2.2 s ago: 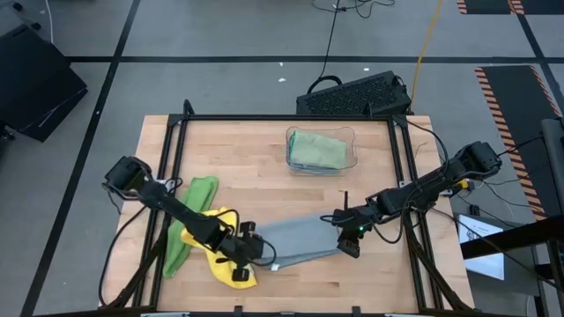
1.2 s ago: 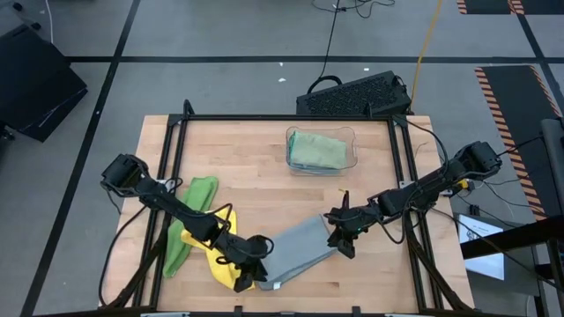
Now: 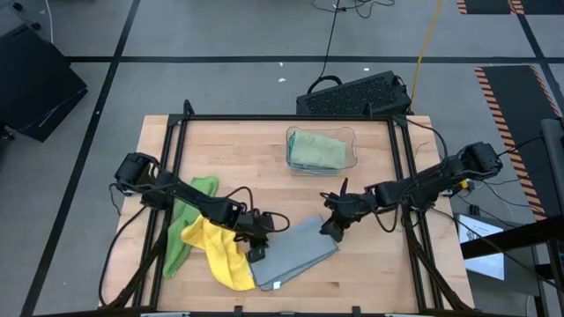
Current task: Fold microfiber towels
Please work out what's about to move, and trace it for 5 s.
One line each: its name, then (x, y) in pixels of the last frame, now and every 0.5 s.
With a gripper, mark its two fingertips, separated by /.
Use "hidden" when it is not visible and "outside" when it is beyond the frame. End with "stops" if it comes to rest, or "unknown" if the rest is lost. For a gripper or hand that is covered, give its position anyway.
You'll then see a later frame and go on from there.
gray-blue microfiber towel: (292, 252) (292, 253) (312, 243) (324, 237) (324, 237) (324, 236) (324, 236) (323, 236) (320, 239) (316, 242) (312, 244)
robot's left gripper: (267, 241)/(268, 247) (273, 223)/(275, 229) (276, 225)/(278, 231) (275, 226)/(279, 234) (282, 231)/(287, 240) (289, 252)/(293, 258) (307, 209)/(309, 218) (302, 194)/(303, 203) (291, 203)/(291, 212) (289, 201)/(290, 210) (304, 205)/(309, 215)
robot's right gripper: (319, 232)/(321, 228) (318, 236)/(318, 236) (349, 223)/(349, 223) (345, 222)/(345, 222) (346, 242)/(347, 242) (369, 228)/(374, 226) (365, 227)/(375, 223) (362, 230)/(371, 229) (364, 229)/(369, 229) (352, 233)/(352, 233) (343, 240)/(343, 240)

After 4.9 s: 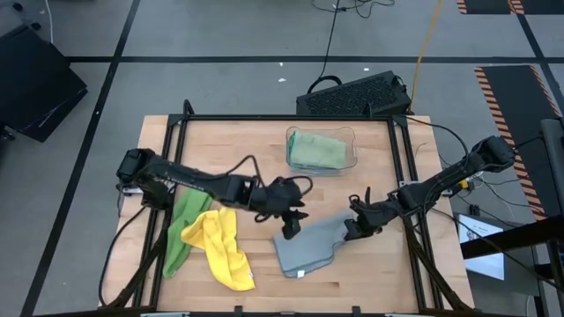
gray-blue microfiber towel: (313, 244) (310, 246) (307, 248) (302, 250) (306, 256) (307, 257) (307, 257) (306, 257) (305, 258) (306, 257) (311, 245)
robot's left gripper: (305, 204)/(309, 214) (319, 223)/(327, 240) (330, 226)/(337, 241) (329, 230)/(333, 238) (328, 254)/(328, 255) (326, 263)/(326, 264) (327, 263)/(327, 264) (327, 263)/(328, 263) (328, 255)/(329, 259) (329, 253)/(329, 254) (324, 245)/(324, 245)
robot's right gripper: (344, 240)/(344, 240) (336, 237)/(336, 237) (331, 234)/(331, 234) (328, 231)/(328, 231) (339, 242)/(340, 240) (357, 261)/(349, 248) (351, 259)/(346, 244) (348, 256)/(347, 251) (350, 261)/(349, 261) (350, 262)/(350, 262) (346, 251)/(346, 251)

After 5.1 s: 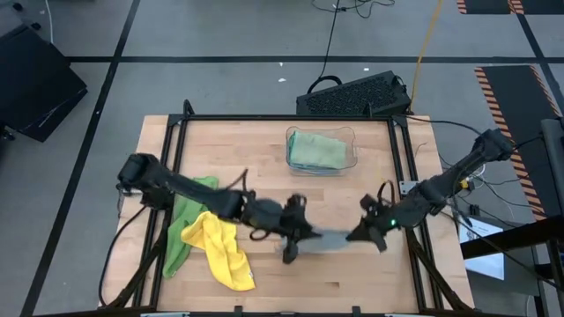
gray-blue microfiber towel: (313, 242) (314, 209) (311, 221) (308, 230) (308, 226) (308, 226) (308, 228) (308, 223) (304, 219) stops
robot's left gripper: (322, 235)/(322, 236) (325, 200)/(325, 201) (307, 255)/(307, 255) (300, 256)/(300, 257) (298, 229)/(298, 229) (294, 224)/(294, 224) (298, 255)/(298, 255) (293, 218)/(293, 219) (282, 206)/(285, 212) (283, 197)/(289, 207) (286, 221)/(288, 226)
robot's right gripper: (346, 240)/(346, 240) (343, 189)/(343, 189) (337, 249)/(337, 249) (323, 239)/(323, 239) (322, 218)/(322, 218) (325, 221)/(325, 221) (335, 249)/(335, 249) (325, 211)/(325, 211) (321, 204)/(324, 201) (316, 216)/(316, 212) (313, 216)/(313, 216)

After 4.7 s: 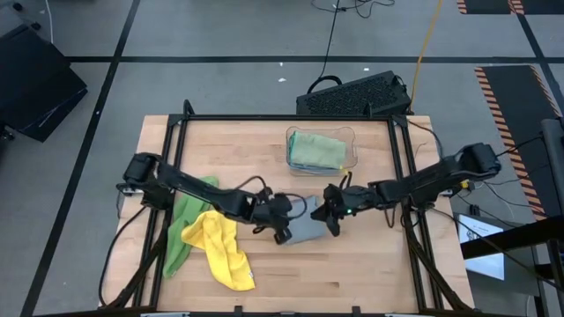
gray-blue microfiber towel: (302, 220) (302, 220) (303, 219) (303, 219) (303, 219) (305, 221) (314, 223) (313, 223) (312, 223) (314, 176) (314, 148)
robot's left gripper: (289, 210)/(292, 218) (286, 221)/(288, 226) (291, 229)/(292, 238) (296, 238)/(296, 256) (293, 234)/(293, 245) (297, 239)/(297, 240) (303, 234)/(303, 234) (308, 231)/(308, 232) (306, 219)/(307, 225) (282, 186)/(287, 198) (277, 181)/(283, 192)
robot's right gripper: (310, 216)/(310, 215) (316, 218)/(316, 218) (323, 223)/(323, 222) (329, 236)/(328, 229) (324, 237)/(324, 230) (322, 239)/(321, 229) (321, 241)/(318, 224) (311, 239)/(311, 227) (314, 227)/(314, 227) (318, 178)/(318, 178) (323, 131)/(323, 131)

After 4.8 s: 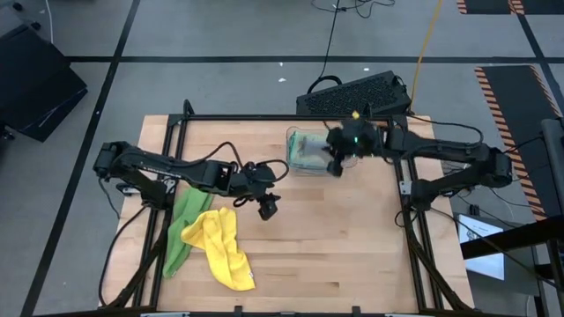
robot's left gripper: (274, 186)/(280, 198) (281, 141)/(288, 153) (289, 111)/(295, 123) (305, 133)/(309, 144) (299, 129)/(305, 139) (300, 126)/(305, 136) (306, 140)/(310, 149) (308, 135)/(311, 146) (306, 144)/(307, 147) (303, 138)/(303, 139) (300, 139)/(301, 142)
robot's right gripper: (320, 147)/(320, 147) (320, 125)/(320, 125) (311, 133)/(311, 133) (310, 147)/(310, 147) (316, 154)/(316, 154) (312, 154)/(312, 154) (312, 154)/(313, 154) (312, 154)/(312, 154) (310, 155)/(310, 155) (327, 147)/(328, 142) (327, 147)/(327, 147)

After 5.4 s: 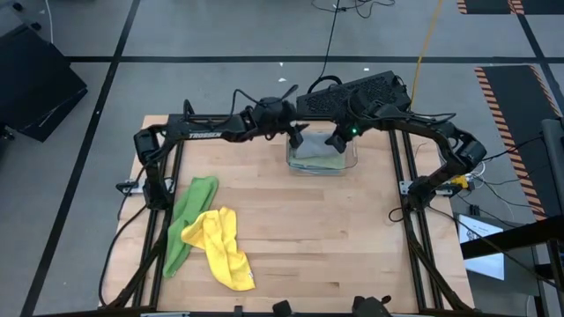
robot's left gripper: (304, 117)/(308, 125) (309, 134)/(311, 138) (303, 130)/(305, 134) (296, 105)/(298, 109) (288, 105)/(290, 108) (291, 118)/(294, 121) (293, 133)/(295, 136) (284, 147)/(286, 150) (244, 191)/(247, 194) (216, 204)/(223, 209) (228, 211)/(229, 212)
robot's right gripper: (324, 143)/(325, 142) (324, 144)/(326, 142) (324, 139)/(327, 136) (308, 145)/(308, 144) (306, 146)/(306, 146) (317, 130)/(317, 130) (326, 144)/(326, 144) (323, 139)/(323, 139) (326, 127)/(326, 127) (327, 141)/(327, 141) (319, 167)/(319, 167)

